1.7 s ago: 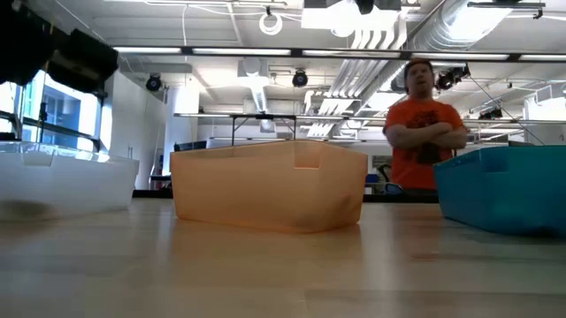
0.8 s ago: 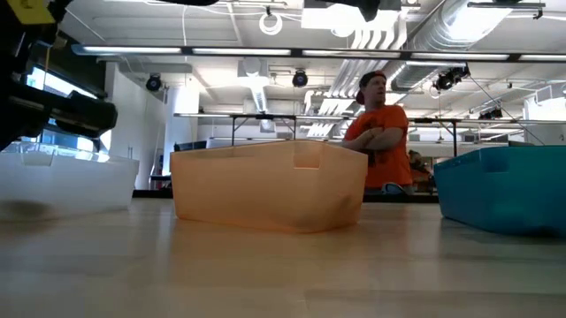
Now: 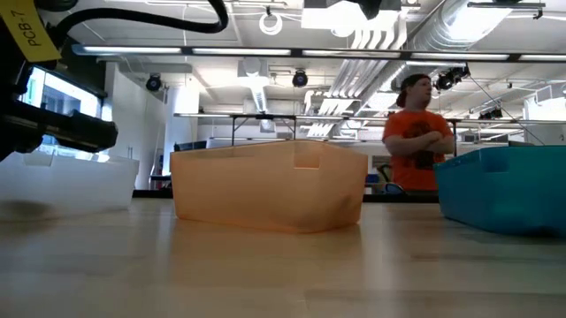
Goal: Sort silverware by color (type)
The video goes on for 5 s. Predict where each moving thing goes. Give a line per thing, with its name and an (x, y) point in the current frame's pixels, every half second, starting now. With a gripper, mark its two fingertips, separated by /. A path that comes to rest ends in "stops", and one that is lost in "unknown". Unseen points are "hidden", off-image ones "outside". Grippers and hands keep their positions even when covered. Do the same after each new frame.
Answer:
robot's left gripper: outside outside outside outside outside outside outside outside outside outside (50, 67)/(50, 67)

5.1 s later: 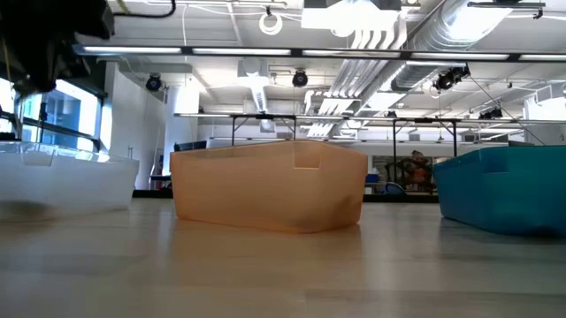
wooden spoon: (27, 95) (47, 102) (43, 122) (37, 132) (30, 148) hidden hidden hidden hidden hidden hidden
robot's left gripper: (42, 88)/(42, 88) (48, 94)/(48, 94) (56, 107)/(56, 107) (58, 117)/(58, 117) (56, 138)/(56, 138) (68, 150)/(68, 150) (68, 170)/(68, 170) (78, 173)/(74, 172) (77, 172)/(68, 171) (104, 136)/(92, 130) (211, 21)/(208, 7)

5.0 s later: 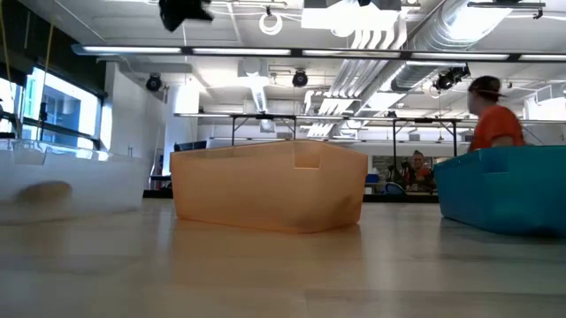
robot's left gripper: (211, 21)/(208, 7) outside outside outside outside outside stops

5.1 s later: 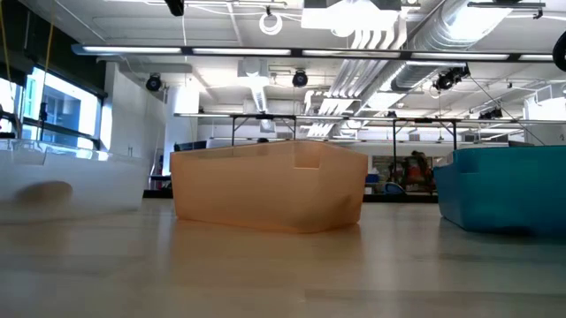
wooden spoon: hidden hidden hidden hidden (284, 11) (285, 11) (284, 11) (281, 8) (277, 5) (273, 3) (265, 7)

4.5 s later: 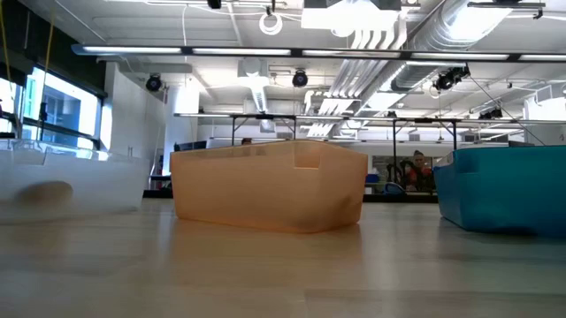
wooden spoon: (273, 3) (265, 7) (258, 11) (232, 16) (192, 17) (181, 14) (183, 11) (173, 14) (125, 26) (92, 60) (75, 106)
robot's left gripper: outside outside outside outside outside outside outside outside outside (106, 69)/(106, 69) (82, 109)/(82, 109)
robot's right gripper: outside outside outside outside outside/(335, 2) outside outside outside outside outside outside

